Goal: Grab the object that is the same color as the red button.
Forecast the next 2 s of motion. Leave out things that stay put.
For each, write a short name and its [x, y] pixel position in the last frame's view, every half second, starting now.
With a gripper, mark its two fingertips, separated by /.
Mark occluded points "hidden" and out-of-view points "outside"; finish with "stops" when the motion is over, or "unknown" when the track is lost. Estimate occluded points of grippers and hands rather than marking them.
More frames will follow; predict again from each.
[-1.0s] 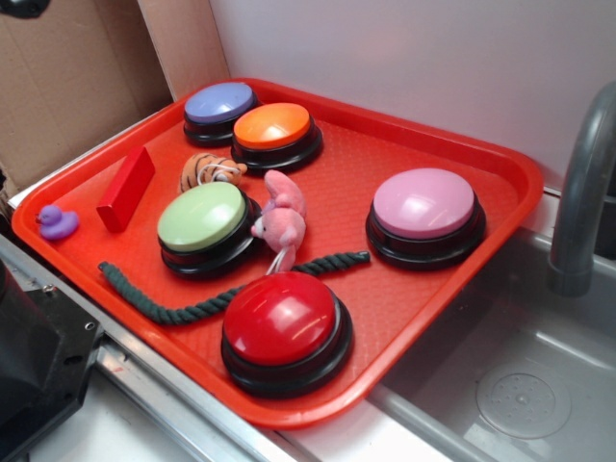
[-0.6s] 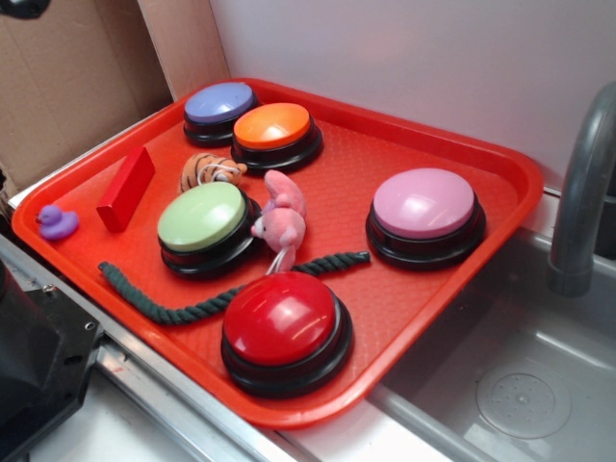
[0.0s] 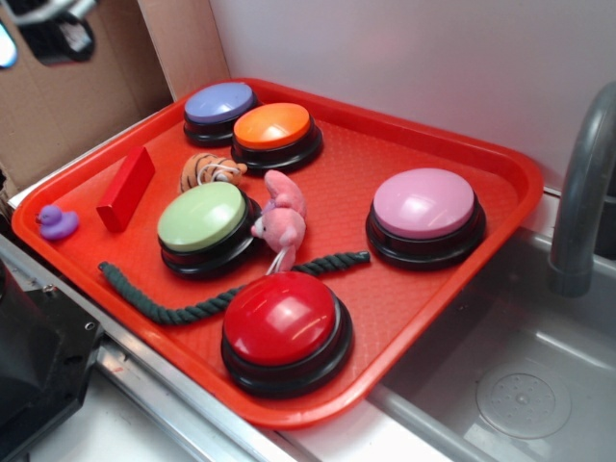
red rectangular block: [126, 189] [126, 189] [126, 189] [122, 186] [109, 148]
robot's right gripper: [21, 76]/[84, 70] [77, 143]/[140, 134] [106, 187]/[166, 179] [120, 207]/[165, 202] [110, 154]/[142, 151]

